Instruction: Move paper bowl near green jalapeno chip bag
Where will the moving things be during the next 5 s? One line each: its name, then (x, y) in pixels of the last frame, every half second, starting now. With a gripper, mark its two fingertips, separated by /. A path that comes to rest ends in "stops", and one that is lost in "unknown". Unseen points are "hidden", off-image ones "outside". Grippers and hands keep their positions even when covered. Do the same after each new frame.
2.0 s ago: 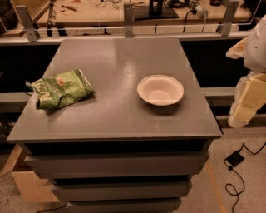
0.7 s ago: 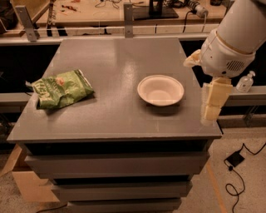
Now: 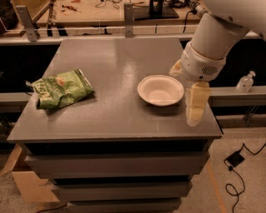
white paper bowl: (160, 90) (160, 90) (160, 90) (161, 96) (160, 94) (159, 87) (157, 81) (152, 79) (138, 79) (118, 84) (97, 89)
robot gripper: (170, 74)/(192, 125) (163, 82)/(184, 130) (159, 92)/(177, 133) (160, 105)/(169, 125) (161, 103)/(165, 115) (161, 93)/(165, 103) (161, 84)/(164, 92) (156, 82)/(160, 92) (145, 83)/(148, 92) (125, 88)/(129, 97) (105, 94)/(109, 102)

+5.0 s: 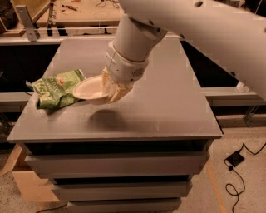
white paper bowl: (97, 89) (89, 92) (80, 96) (77, 97) (75, 98) (72, 97) (70, 98) (70, 98) (70, 99) stops
green jalapeno chip bag: (62, 89) (62, 89) (62, 89) (62, 89) (60, 89) (57, 88) stops
robot gripper: (105, 94)/(109, 102) (96, 97)/(100, 105) (87, 101)/(92, 109) (84, 102)/(89, 110) (81, 103)/(86, 110) (78, 102)/(83, 110) (77, 103)/(82, 111) (76, 102)/(81, 110) (70, 90)/(92, 119) (66, 77)/(105, 127) (71, 77)/(111, 127)

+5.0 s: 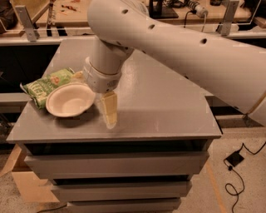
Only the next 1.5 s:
robot gripper: (71, 77)/(111, 127) (94, 72)/(131, 120) (116, 65)/(150, 115) (130, 62)/(162, 112)

